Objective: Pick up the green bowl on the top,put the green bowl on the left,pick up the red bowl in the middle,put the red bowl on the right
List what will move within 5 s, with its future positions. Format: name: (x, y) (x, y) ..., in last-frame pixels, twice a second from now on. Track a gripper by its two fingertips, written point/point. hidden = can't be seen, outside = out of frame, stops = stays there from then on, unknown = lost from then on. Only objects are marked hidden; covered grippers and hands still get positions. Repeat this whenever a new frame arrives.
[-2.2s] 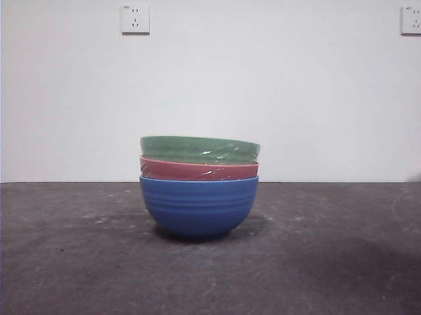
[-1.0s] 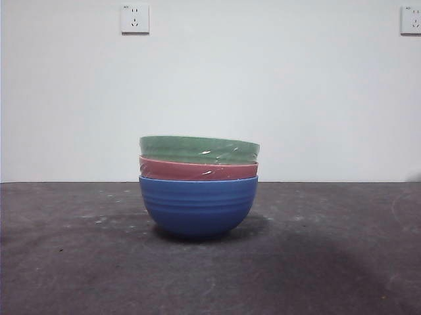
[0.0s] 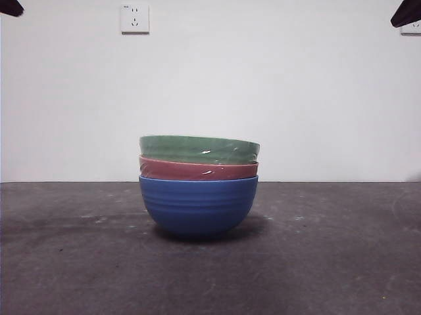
green bowl: (199, 169) (199, 169) (199, 169) (199, 169) (194, 141) (165, 101) (64, 78) (61, 197) (62, 207) stops
left gripper: (22, 10)/(18, 14) (56, 21)/(53, 25) (178, 61)/(165, 74) (194, 145)/(185, 143) (198, 124)/(190, 120) (179, 82)/(172, 79) (86, 60)/(80, 56) (84, 175)/(75, 170) (86, 144)/(59, 139) outside outside
right gripper: (392, 22)/(395, 26) (382, 18)/(407, 36) (382, 18)/(407, 36) (383, 19)/(407, 37) (383, 19)/(407, 37) (383, 20)/(407, 37) (383, 21)/(407, 38) (377, 21)/(401, 38) (357, 7)/(378, 24) (216, 57)/(239, 71) (158, 140)/(179, 144)

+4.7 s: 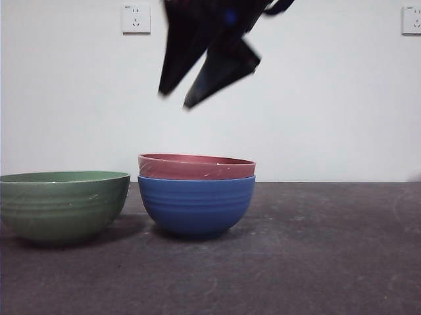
red bowl: (196, 188) (196, 188) (198, 185) (228, 164) (356, 113) (346, 191) (340, 206) stops
right gripper: (162, 94)/(187, 107) (155, 167)/(174, 167) (159, 166)/(168, 162) (190, 139)/(198, 135) (317, 93)/(323, 90) (299, 175)/(305, 170) (279, 65)/(304, 69) outside outside outside outside

